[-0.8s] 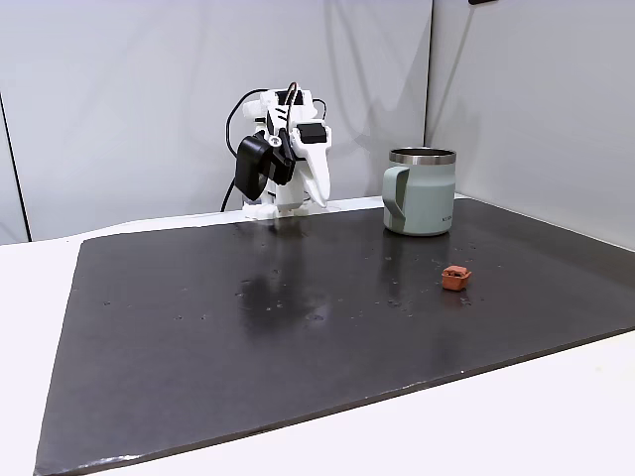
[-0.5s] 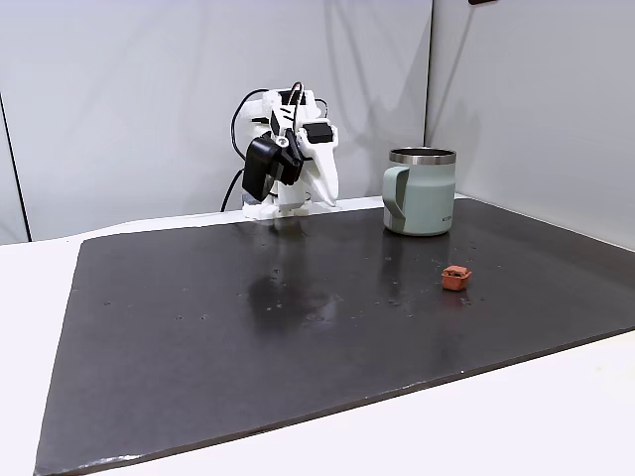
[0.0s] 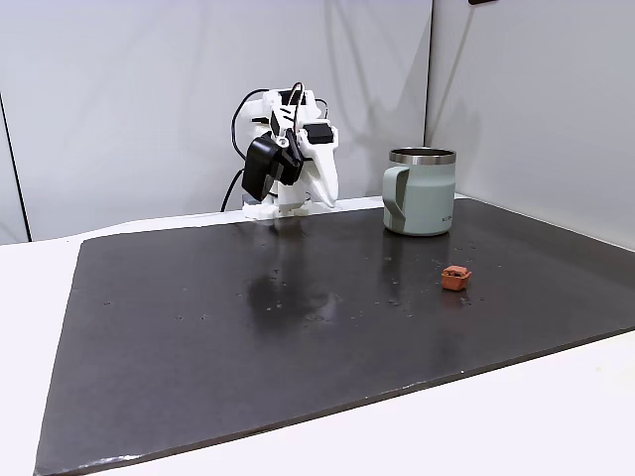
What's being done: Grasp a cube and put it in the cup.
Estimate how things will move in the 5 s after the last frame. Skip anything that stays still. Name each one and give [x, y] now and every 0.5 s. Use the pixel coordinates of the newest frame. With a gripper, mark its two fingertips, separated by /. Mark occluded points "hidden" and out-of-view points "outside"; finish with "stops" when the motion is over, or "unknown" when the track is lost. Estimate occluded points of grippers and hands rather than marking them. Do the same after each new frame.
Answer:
white robot gripper: [332, 207]/[335, 201] [333, 178]/[336, 172] [358, 176]/[362, 170] [394, 198]/[399, 193] [415, 215]/[427, 210] [428, 226]/[450, 221] [435, 240]/[465, 237] [434, 261]/[469, 260] [433, 282]/[473, 284] [438, 283]/[473, 284] [435, 279]/[459, 281]

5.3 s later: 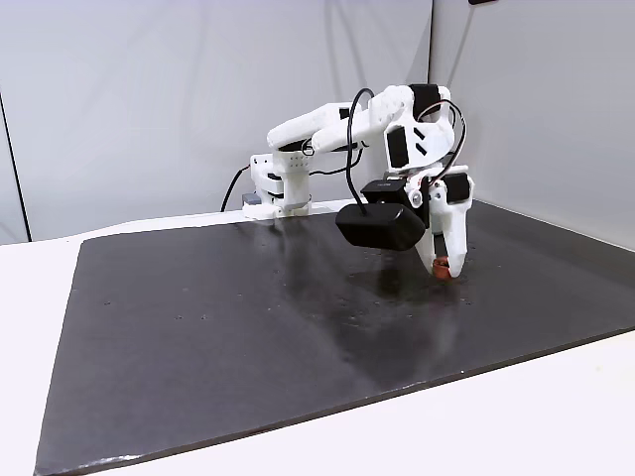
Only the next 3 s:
small red-orange cube: [444, 268] [442, 194] [440, 120] [428, 107] [411, 136] [415, 140] hidden
white robot gripper: [431, 273]/[454, 277] [429, 202]/[452, 198] [426, 131]/[449, 120] [417, 116]/[439, 108] [402, 140]/[423, 140] [406, 143]/[429, 145] [405, 143]/[439, 145]

